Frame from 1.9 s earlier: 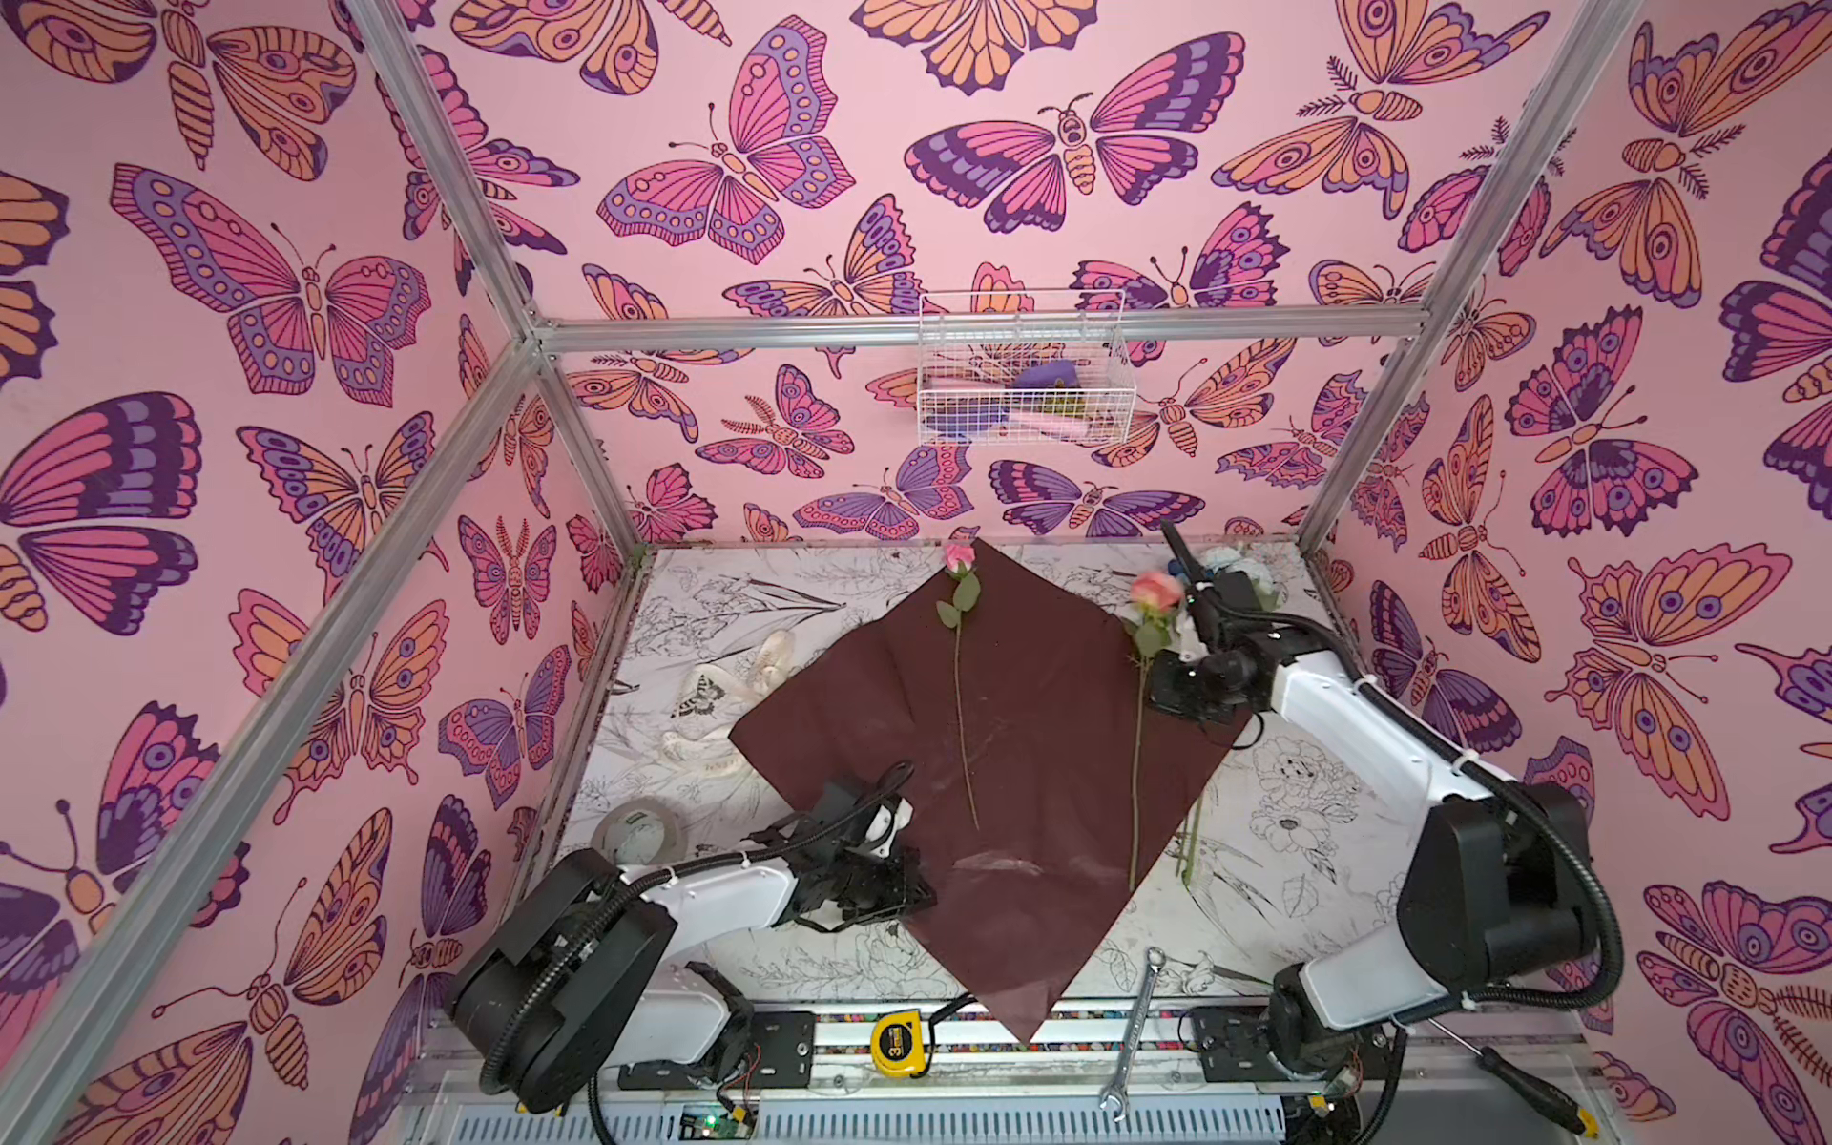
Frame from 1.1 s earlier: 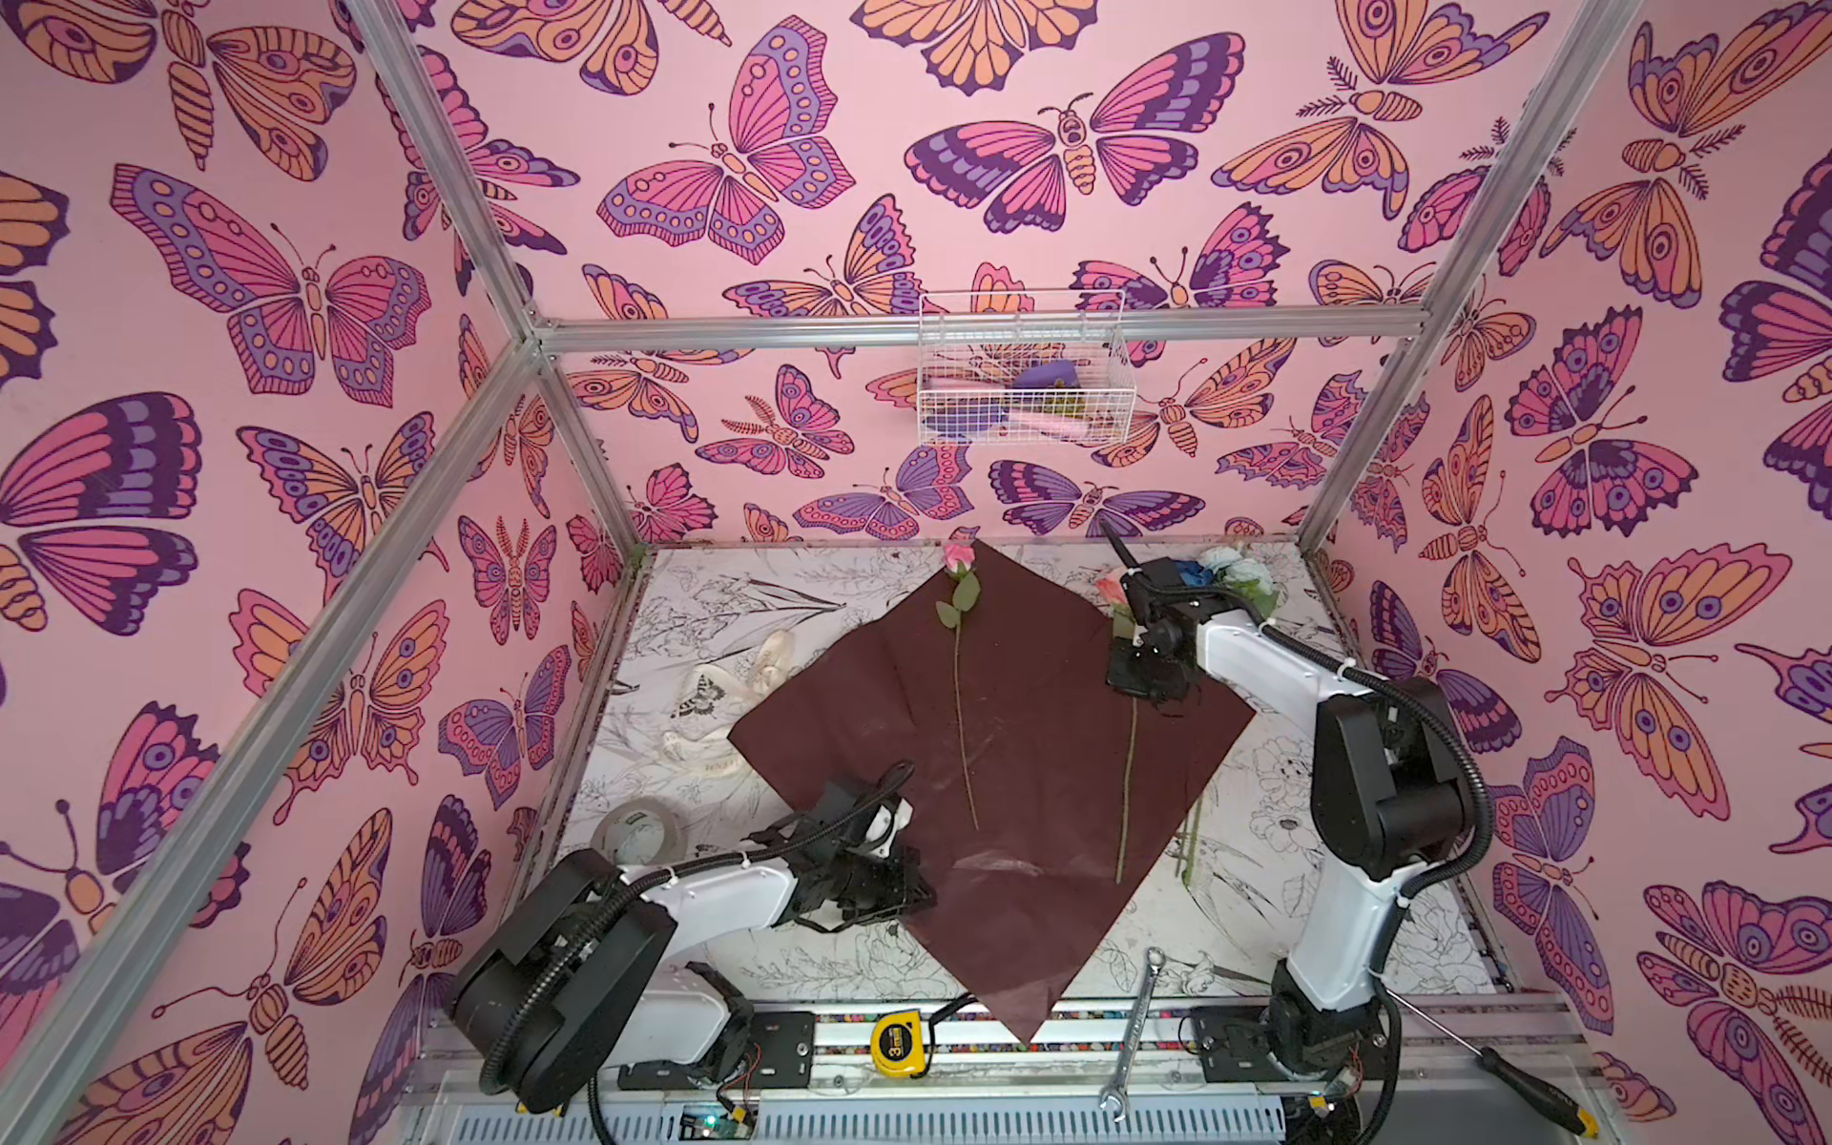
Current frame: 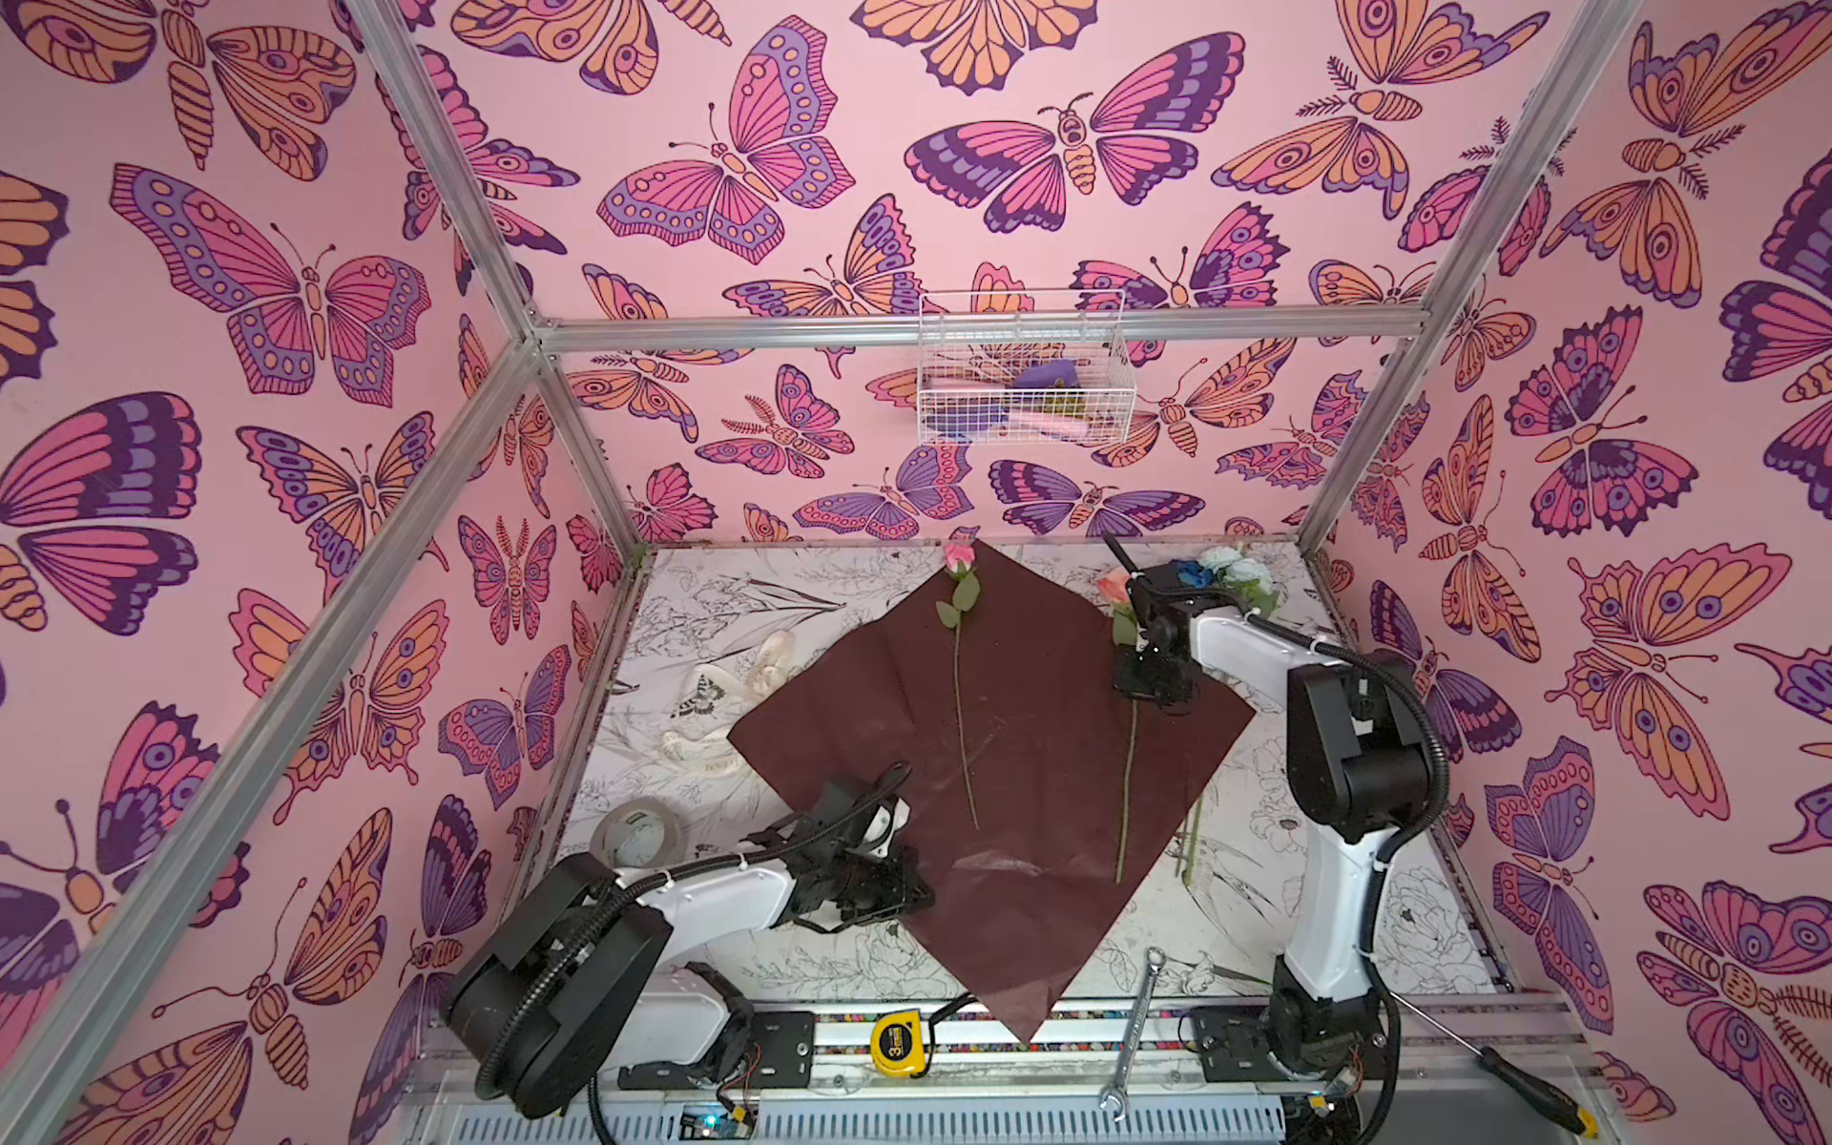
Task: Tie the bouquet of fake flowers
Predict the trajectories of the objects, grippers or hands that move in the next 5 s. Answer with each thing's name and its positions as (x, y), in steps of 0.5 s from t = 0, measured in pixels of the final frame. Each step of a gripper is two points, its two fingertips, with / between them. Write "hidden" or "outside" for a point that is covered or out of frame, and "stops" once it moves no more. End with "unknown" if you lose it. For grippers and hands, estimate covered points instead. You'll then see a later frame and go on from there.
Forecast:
peach rose: (1131, 704) (1131, 697) (1103, 680) (1019, 670) (979, 656) stops
blue rose: (1188, 701) (1188, 701) (1188, 701) (1188, 701) (1188, 701) (1188, 701) (1188, 701) (1188, 701) (1188, 700) (1209, 678) (1221, 671)
robot's right gripper: (1123, 688)/(1141, 691) (1132, 677)/(1133, 678) (1111, 655)/(1112, 656) (1014, 651)/(1015, 652) (978, 636)/(979, 636) (992, 625)/(1018, 630) (1194, 617)/(1213, 626) (1184, 644)/(1204, 651) (1176, 636)/(1192, 641) (1203, 609)/(1205, 609) (1285, 527)/(1287, 527)

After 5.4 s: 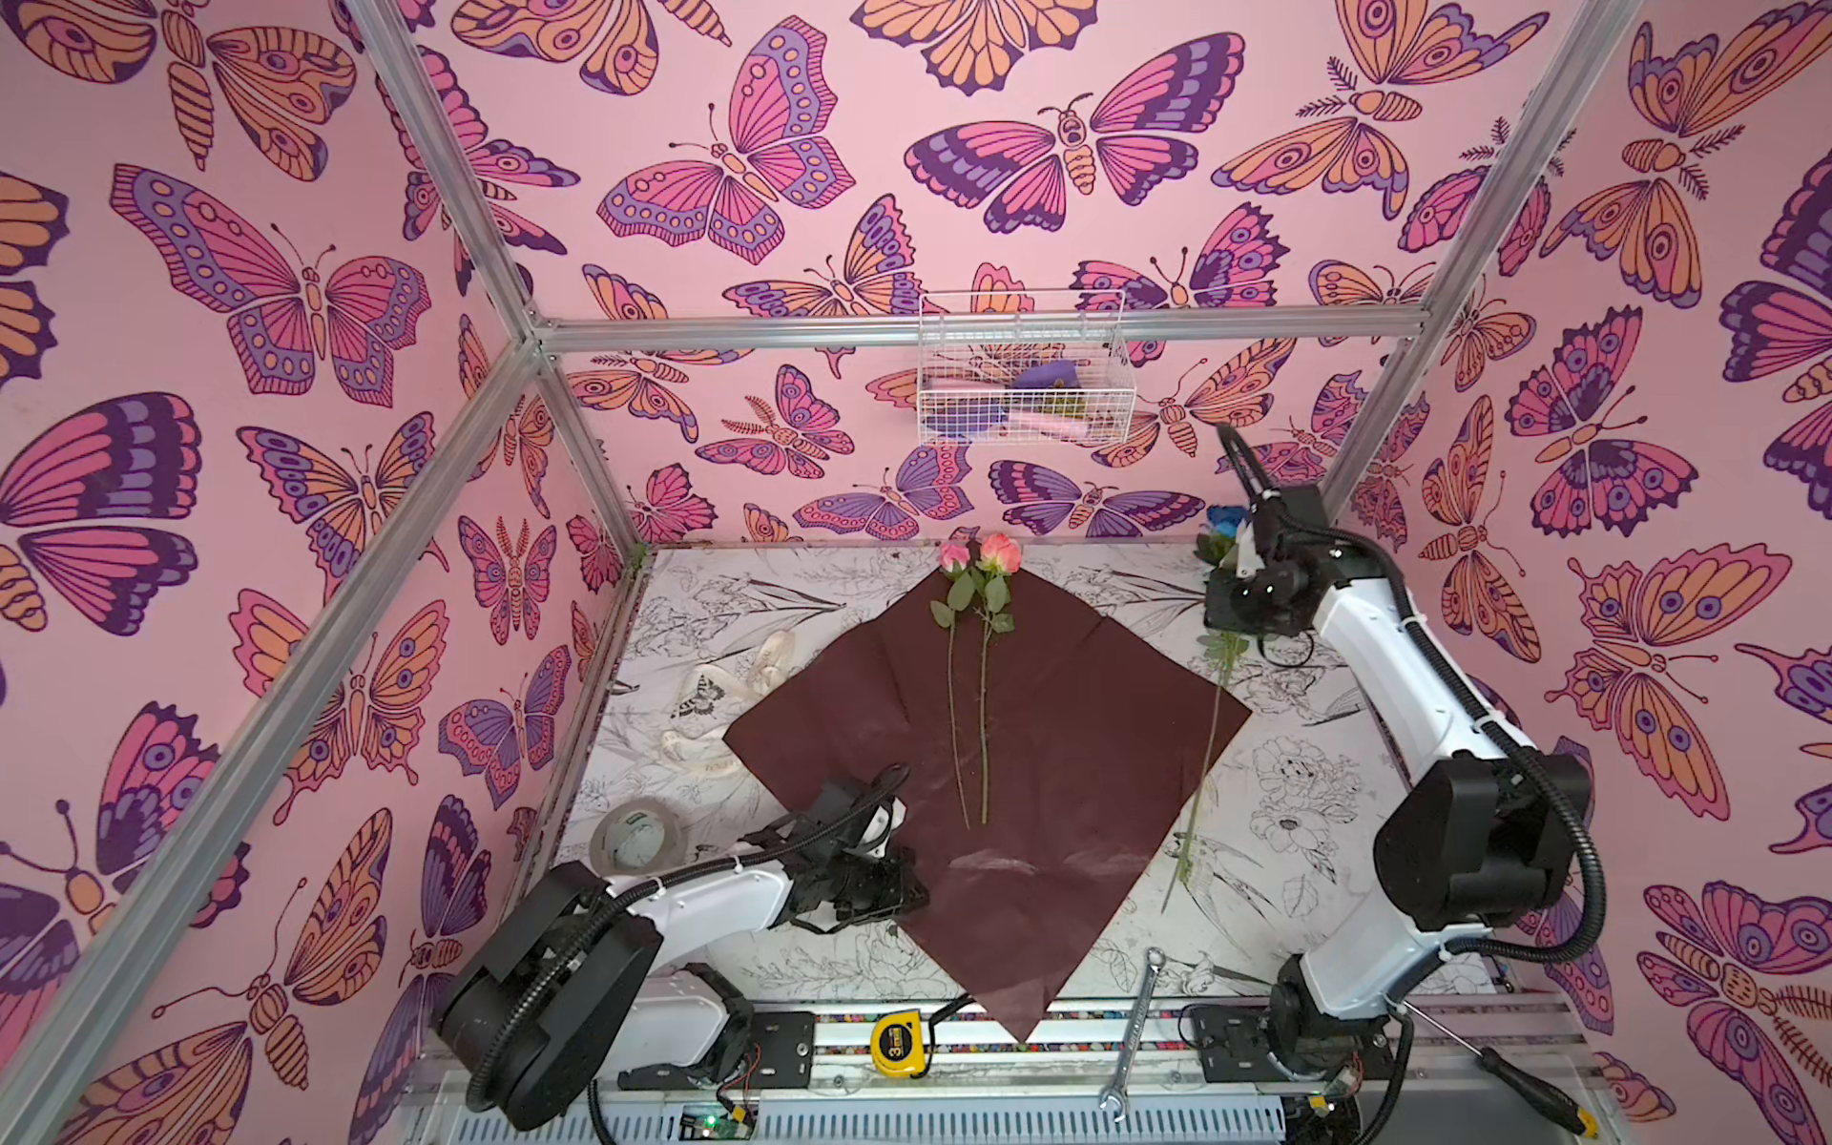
blue rose: (1219, 681) (1125, 677) (1030, 673) stops
pale blue-white flower: (1217, 690) (1217, 690) (1217, 690) (1217, 690) (1217, 690) (1217, 690) (1223, 688) (1239, 682) (1255, 676) (1230, 674) (1143, 676)
robot's right gripper: (1220, 609)/(1222, 609) (1072, 634)/(1074, 634) (1028, 613)/(1030, 613) (1010, 591)/(1022, 592) (1018, 590)/(1045, 591) (1141, 594)/(1171, 601) (1227, 649)/(1265, 663) (1210, 651)/(1247, 661) (1240, 651)/(1242, 652) (1279, 611)/(1282, 612) (1163, 652)/(1166, 653)

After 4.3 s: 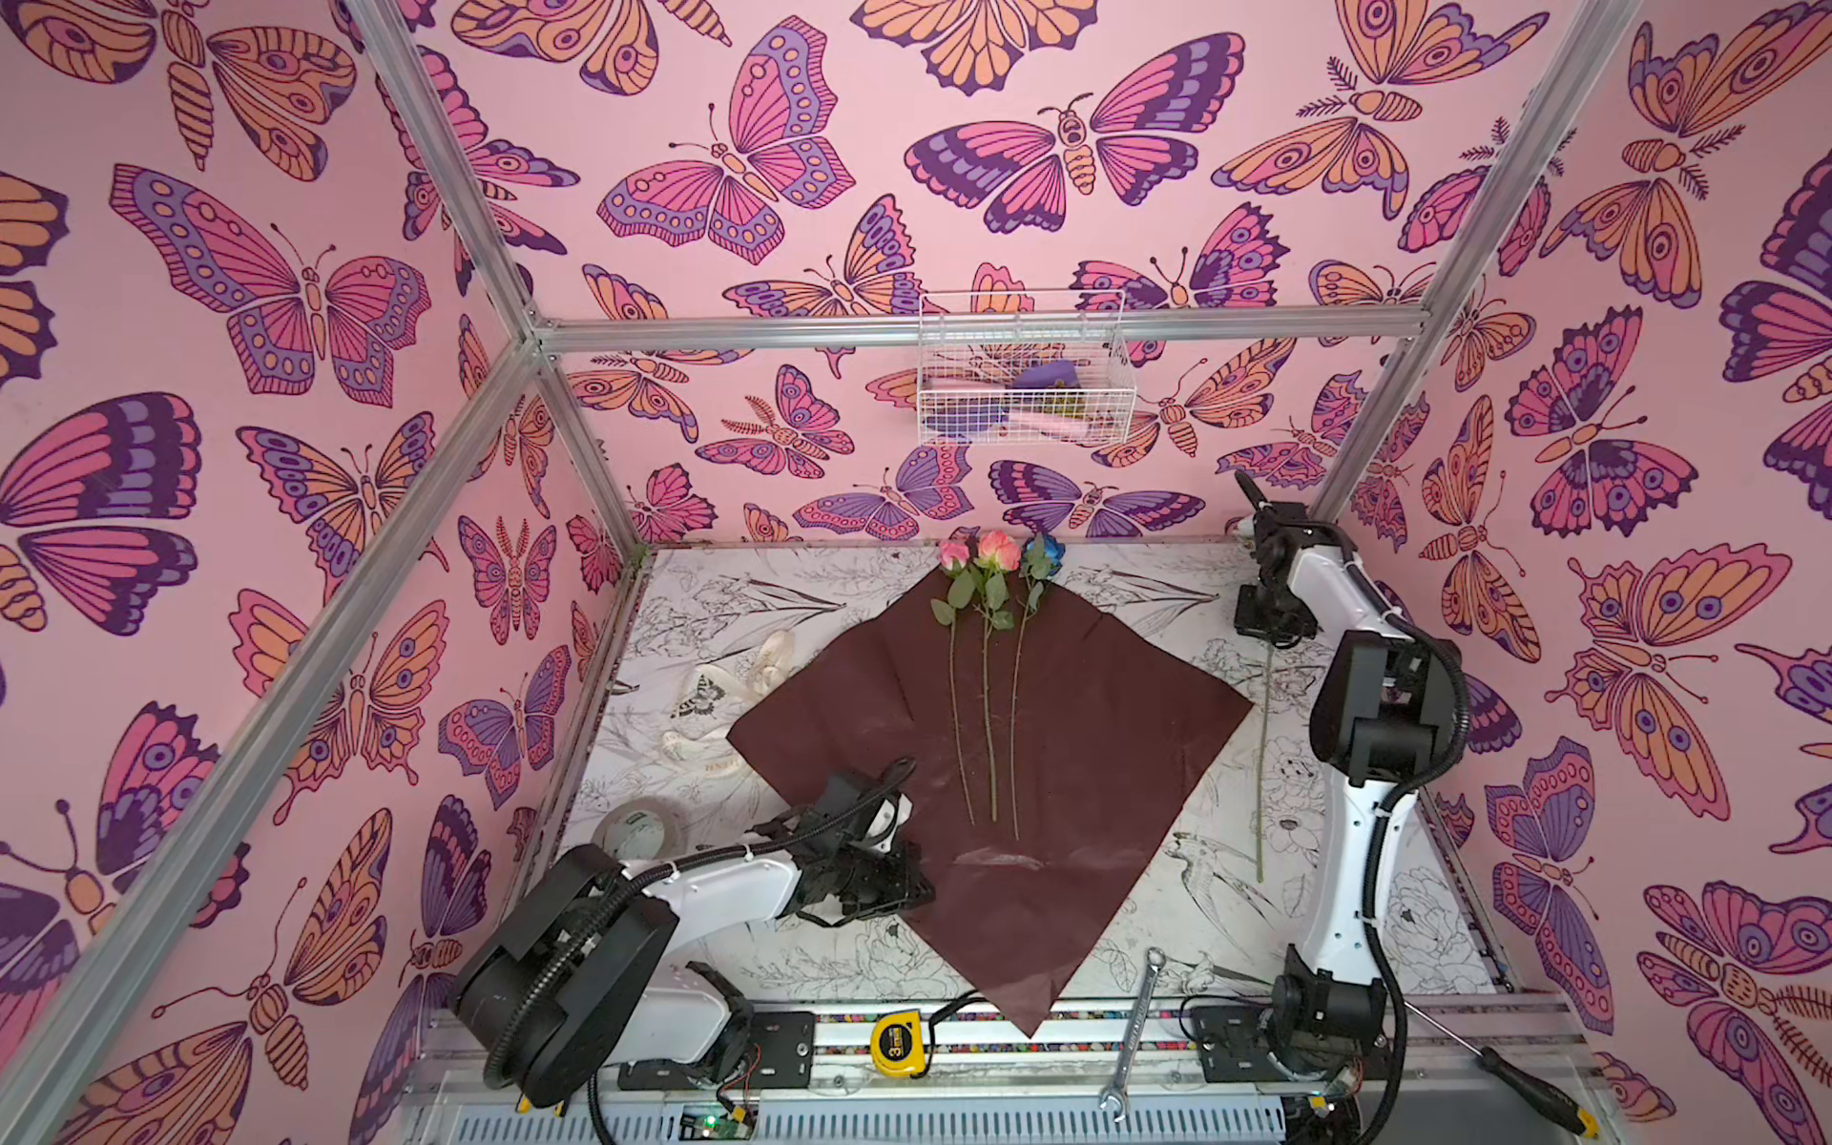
pale blue-white flower: (1265, 673) (1178, 675) (1091, 678) (1016, 658) (1008, 627) (1005, 621) (1005, 624) (1011, 647) stops
robot's right gripper: (1268, 632)/(1271, 632) (1237, 617)/(1239, 618) (1091, 643)/(1094, 644) (1014, 615)/(1016, 616) (1000, 589)/(1003, 590) (995, 589)/(998, 590) (983, 583)/(1005, 589) (997, 583)/(1033, 591) (1018, 598)/(1051, 604) (1055, 732)/(1096, 725) (998, 950)/(1040, 908)

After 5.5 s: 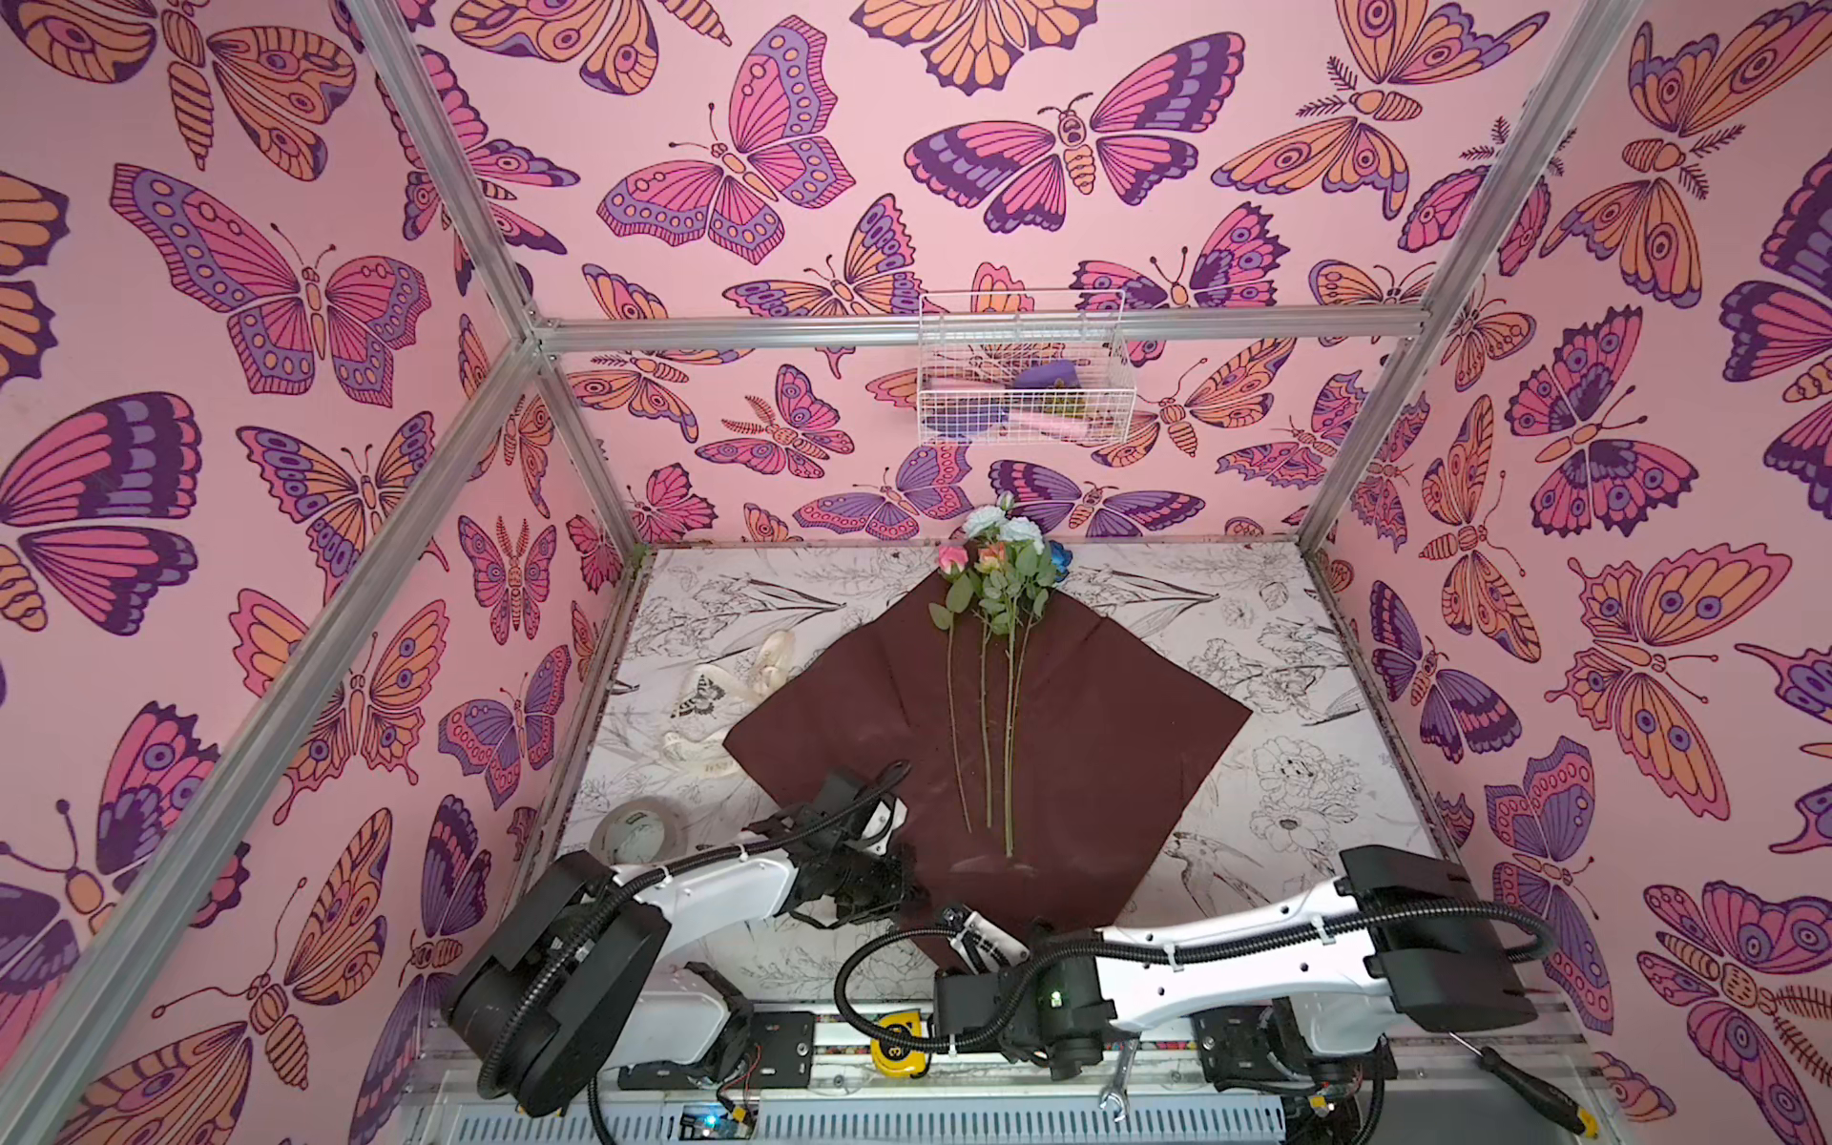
robot's left gripper: (925, 902)/(927, 901) (929, 890)/(930, 890) (929, 889)/(930, 888) (919, 882)/(920, 881) (898, 882)/(899, 882) (898, 872)/(900, 871) (924, 842)/(925, 842) (926, 835)/(927, 834) (913, 856)/(915, 856) stops
robot's right gripper: (987, 1005)/(1030, 949) (980, 1034)/(1023, 966) (1012, 986)/(1050, 941) (1005, 955)/(1056, 906) (1000, 902)/(1056, 855) (993, 872)/(1052, 827) (1001, 862)/(1061, 821) (991, 841)/(1054, 798) (987, 814)/(1055, 777) (998, 815)/(1048, 800) (1006, 847)/(1025, 844)

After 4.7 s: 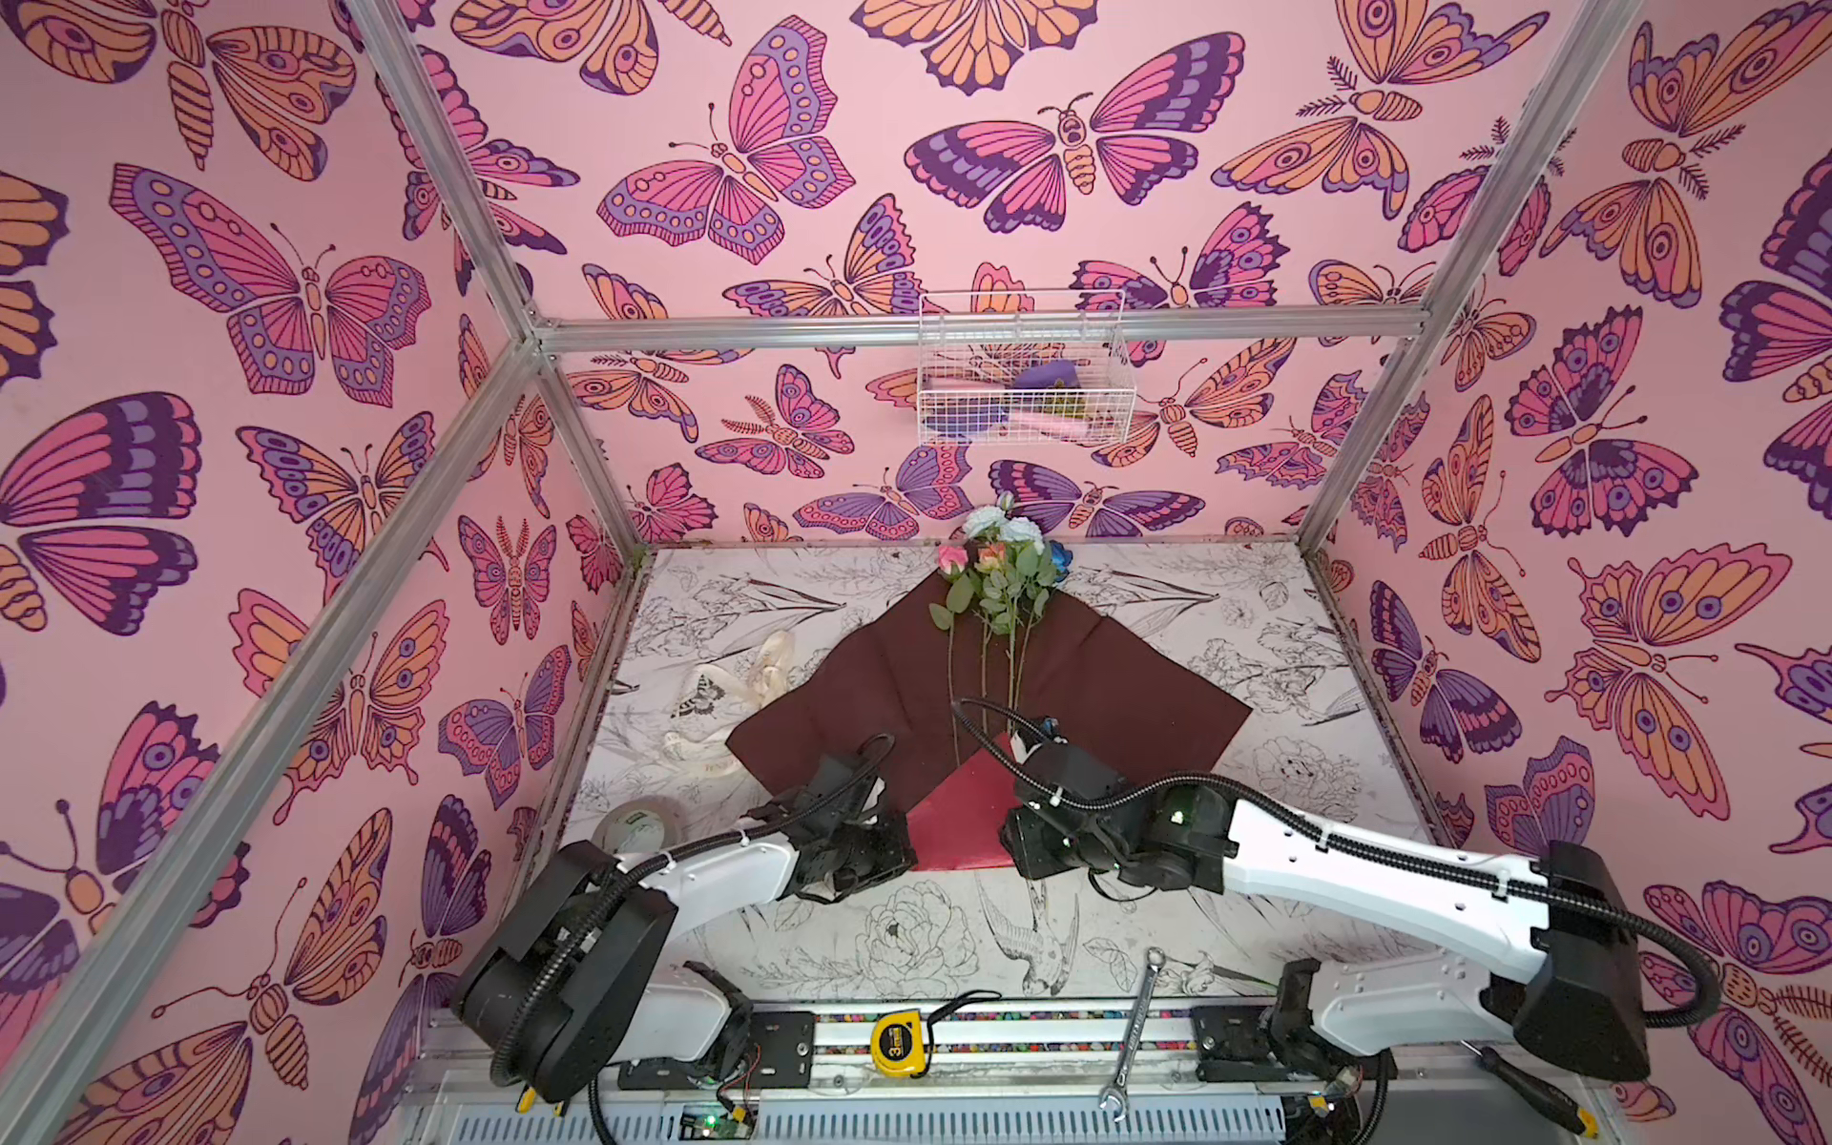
robot's left gripper: (912, 859)/(913, 858) (911, 858)/(913, 857) (911, 857)/(912, 856) (909, 856)/(910, 855) (895, 850)/(897, 849) (821, 814)/(854, 791) (769, 824)/(823, 778) (793, 820)/(829, 778) (810, 786)/(823, 768) (814, 771)/(816, 769) (820, 771)/(821, 770)
robot's right gripper: (999, 836)/(1030, 828) (1008, 857)/(1018, 856) (1048, 856)/(1057, 857) (1090, 858)/(1101, 860) (1134, 862)/(1148, 865) (1116, 821)/(1145, 828) (1027, 810)/(1061, 808) (983, 831)/(1013, 827) (983, 838)/(1010, 834) (979, 835)/(996, 833) (932, 819)/(942, 818)

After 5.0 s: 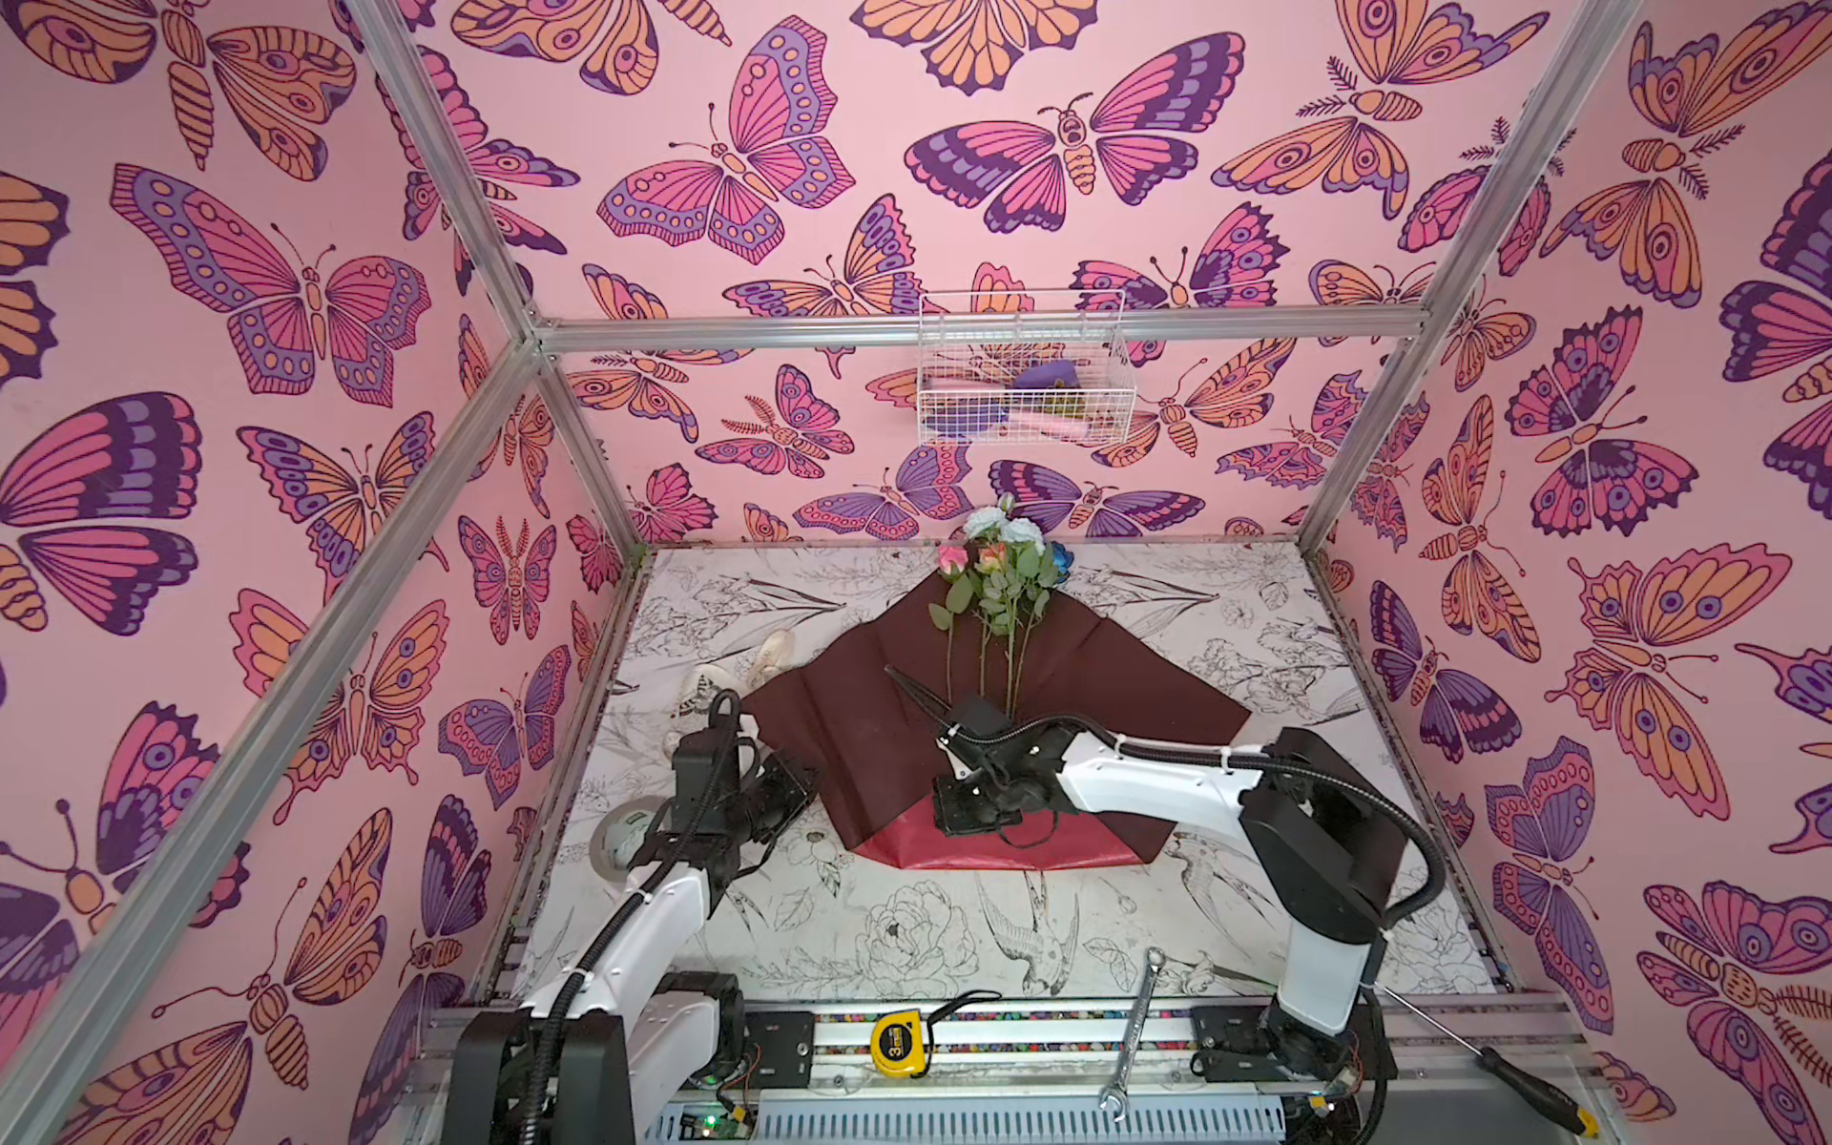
dark red wrapping paper: (993, 730) (996, 730) (996, 727) (992, 725) (992, 721) (1001, 721) (1009, 721) (1016, 718) (1025, 718) stops
robot's left gripper: (820, 771)/(821, 770) (827, 770)/(828, 769) (833, 771)/(834, 770) (837, 768)/(838, 767) (837, 744)/(838, 743) (847, 723)/(848, 722) (864, 729)/(865, 728) (881, 707)/(881, 706) (920, 700)/(921, 700) (946, 704)/(947, 703) (993, 718)/(994, 718)
robot's right gripper: (932, 819)/(942, 818) (907, 787)/(912, 787) (895, 731)/(900, 731) (891, 698)/(897, 699) (915, 686)/(924, 686) (934, 821)/(944, 819) (916, 839)/(924, 838) (913, 834)/(919, 834) (938, 823)/(944, 823) (1006, 781)/(1021, 781) (1060, 775)/(1083, 777)

